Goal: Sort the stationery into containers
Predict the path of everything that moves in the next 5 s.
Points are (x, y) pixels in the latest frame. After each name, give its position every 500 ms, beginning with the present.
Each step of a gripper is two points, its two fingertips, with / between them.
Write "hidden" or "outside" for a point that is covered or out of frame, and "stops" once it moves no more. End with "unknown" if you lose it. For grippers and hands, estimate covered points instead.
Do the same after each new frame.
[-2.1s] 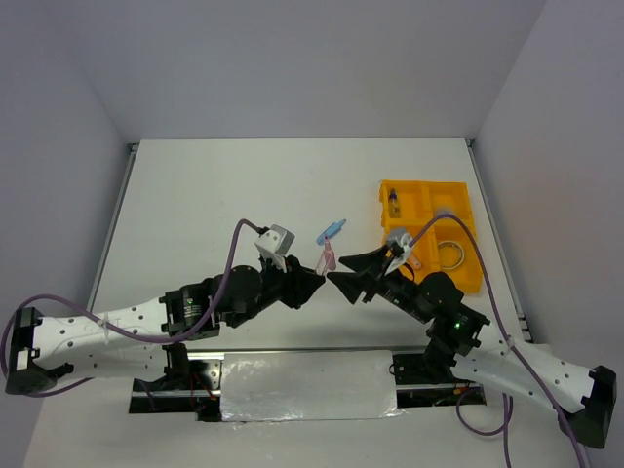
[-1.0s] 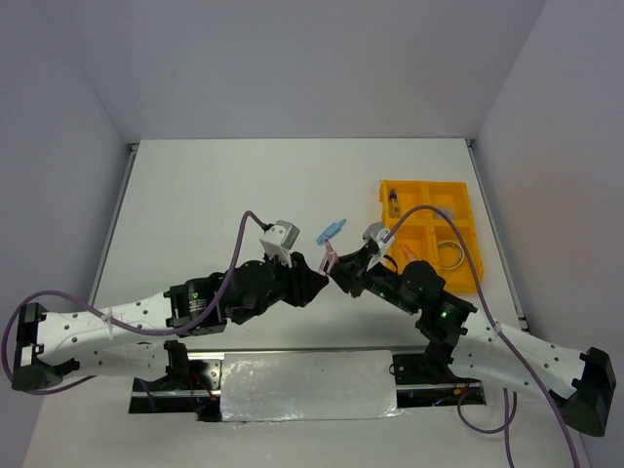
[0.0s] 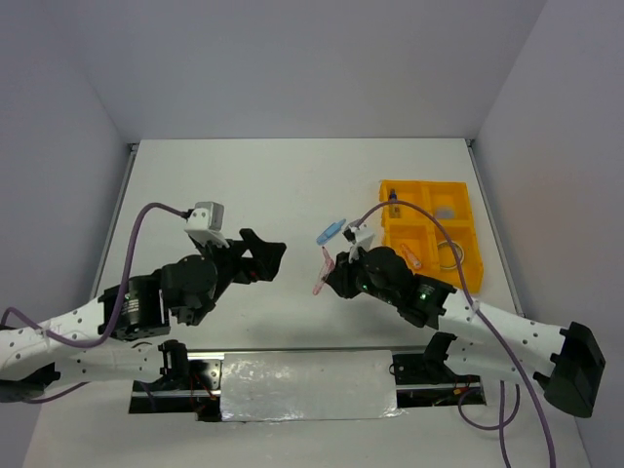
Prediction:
pink highlighter: (325, 270) (315, 279) (312, 279) (310, 275) (313, 280) (320, 286) (322, 283) (321, 277) (310, 288) (295, 291) (294, 293)
robot's left gripper: (251, 243)/(285, 245) (248, 269)/(282, 272) (317, 310)/(317, 310) (310, 297)/(310, 297) (293, 278)/(293, 278) (296, 284)/(303, 288) (304, 306)/(316, 317) (331, 296)/(333, 303) (323, 285)/(326, 297) (307, 275)/(313, 291) (301, 278)/(310, 294)
robot's right gripper: (325, 277)/(329, 275) (318, 293)/(322, 293) (309, 294)/(312, 294) (307, 299)/(310, 299) (313, 308)/(316, 307) (316, 310)/(318, 308) (318, 302)/(319, 299) (315, 302)/(314, 299) (305, 312)/(303, 309) (300, 328)/(298, 325) (297, 326)/(296, 324)

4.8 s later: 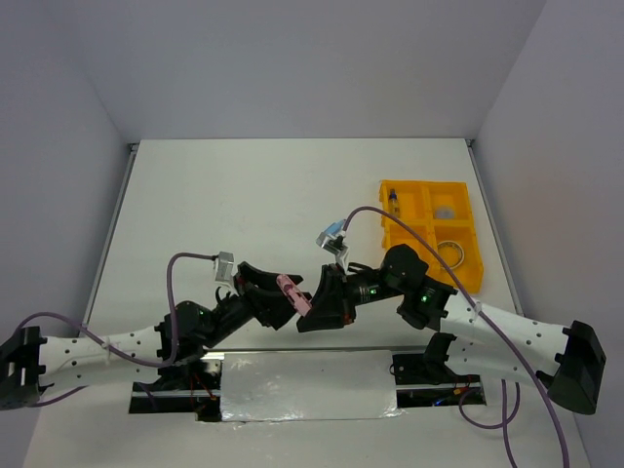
pink highlighter: (294, 295) (292, 289) (293, 286) (295, 289) (295, 292) (295, 289) (284, 276) (289, 279) (315, 264) (405, 246) (404, 249)
robot's left gripper: (301, 277)/(310, 293) (293, 276)/(307, 290) (255, 263)/(270, 278) (277, 268)/(287, 293) (288, 274)/(295, 293) (293, 279)/(295, 286) (287, 268)/(288, 273) (287, 266)/(289, 270) (271, 234)/(302, 244) (238, 255)/(272, 257) (237, 262)/(271, 265)
robot's right gripper: (297, 327)/(296, 324) (293, 319)/(292, 316) (296, 314)/(296, 310) (297, 317)/(296, 314) (298, 321)/(297, 318) (296, 321)/(296, 316) (286, 301)/(285, 297) (285, 302)/(285, 298) (312, 276)/(314, 274) (402, 247)/(407, 248) (405, 255)/(410, 256)

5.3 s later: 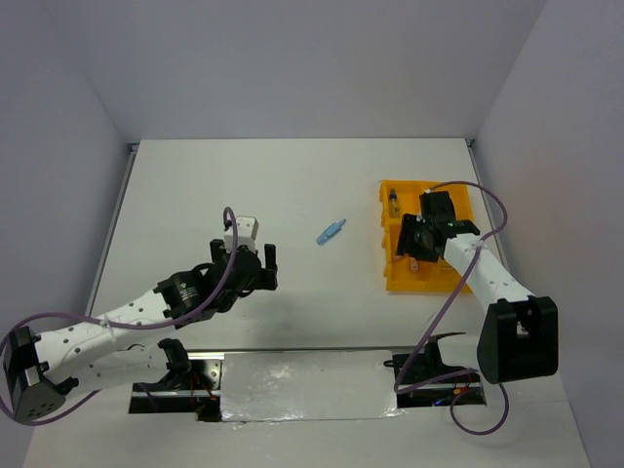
blue highlighter: (331, 232) (331, 232) hidden hidden (331, 233) (317, 246) (306, 253) (302, 253) (299, 254) stops
robot's left gripper: (241, 262)/(275, 266) (269, 255)/(298, 266) (316, 229)/(335, 241) (316, 234)/(333, 247) (324, 236)/(328, 239) (312, 261)/(317, 264) (298, 267)/(304, 271) (294, 265)/(299, 269) stops
robot's right gripper: (398, 253)/(417, 258) (385, 233)/(405, 234) (379, 248)/(398, 244) (385, 259)/(402, 247) (385, 262)/(402, 249) (367, 250)/(379, 253) (315, 249)/(326, 249) (308, 248)/(317, 247) (296, 245)/(305, 244) (297, 244)/(297, 244) (300, 239)/(302, 238)

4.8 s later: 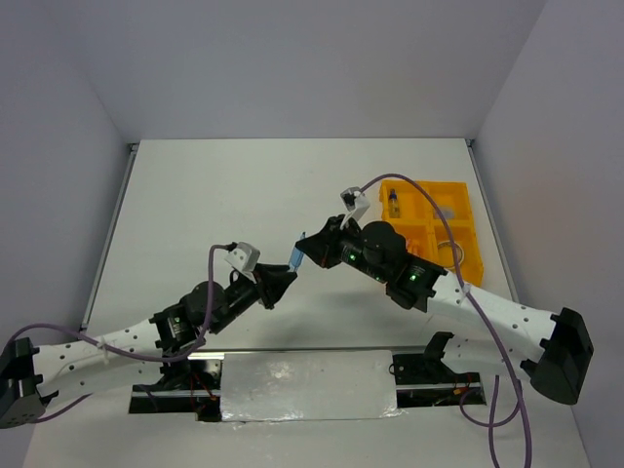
blue highlighter: (296, 254) (296, 256) (294, 255) (292, 252) (300, 254) (305, 260) (308, 263) (307, 263) (310, 265) (305, 276) (304, 279)
robot's left gripper: (289, 268)/(295, 272) (290, 269)/(296, 273) (286, 270)/(292, 274) (284, 267)/(289, 271) (292, 270)/(297, 274) (297, 274)/(302, 278) (299, 277)/(304, 281) (299, 275)/(304, 280) (286, 263)/(310, 280) (300, 283)/(300, 284) (306, 283)/(308, 288)
robot's right gripper: (299, 241)/(301, 241) (295, 247)/(298, 245) (296, 261)/(310, 241) (304, 267)/(319, 263) (305, 264)/(314, 258) (307, 256)/(317, 248) (306, 250)/(314, 244) (306, 248)/(308, 246) (307, 247)/(309, 245) (300, 255)/(301, 253) (294, 268)/(295, 265)

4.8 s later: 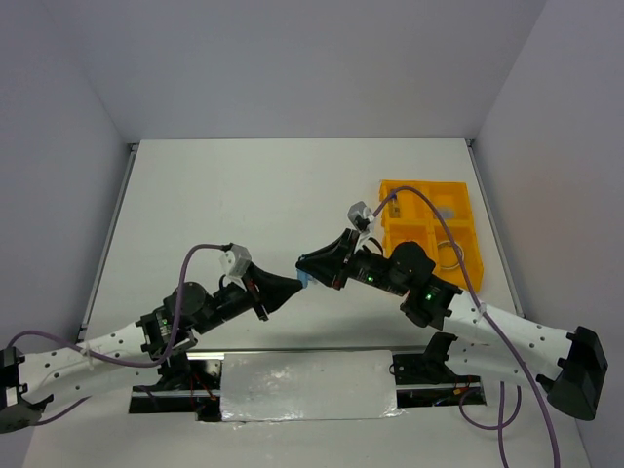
blue highlighter: (305, 276) (303, 283) (300, 291) (301, 297) (308, 299) (311, 303) (310, 298) (310, 293) stops
robot's left gripper: (301, 282)/(302, 282) (311, 290)/(312, 294) (311, 302)/(311, 302) (311, 310)/(311, 310) (309, 298)/(314, 318) (301, 286)/(308, 302) (300, 291)/(303, 300) (305, 300)/(305, 300) (306, 295)/(309, 309) stops
robot's right gripper: (296, 262)/(298, 260) (293, 272)/(294, 270) (292, 286)/(292, 283) (292, 288)/(292, 285) (296, 282)/(297, 279) (299, 292)/(298, 288) (297, 284)/(297, 281) (295, 280)/(295, 277) (295, 277)/(295, 274) stops

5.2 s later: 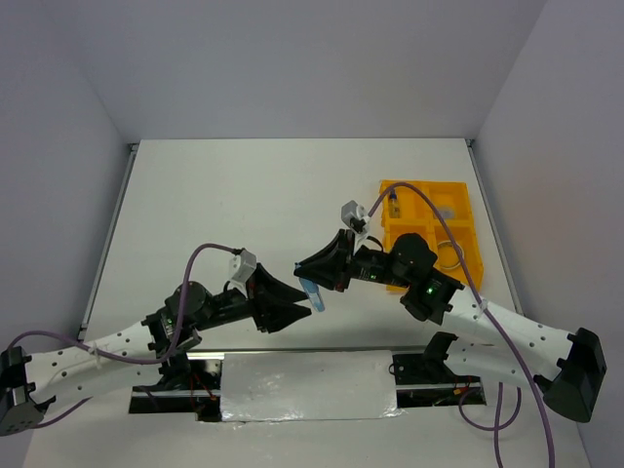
blue highlighter: (311, 291) (309, 291) (306, 277) (301, 275) (304, 274) (303, 276) (299, 281) (299, 284) (296, 282) (298, 293) (299, 303)
robot's left gripper: (308, 296)/(311, 310) (306, 295)/(310, 309) (298, 286)/(307, 305) (309, 291)/(312, 312) (318, 297)/(318, 316) (315, 295)/(317, 313) (311, 290)/(314, 308) (307, 284)/(310, 299) (307, 288)/(308, 293) (306, 291)/(308, 295) (305, 316)/(306, 322)
robot's right gripper: (295, 268)/(295, 266) (294, 268)/(295, 265) (295, 266)/(295, 263) (289, 264)/(290, 261) (291, 262)/(291, 259) (292, 262)/(293, 259) (288, 269)/(288, 266) (287, 272)/(287, 269) (285, 272)/(285, 270) (287, 277)/(290, 257) (311, 271)/(323, 279)

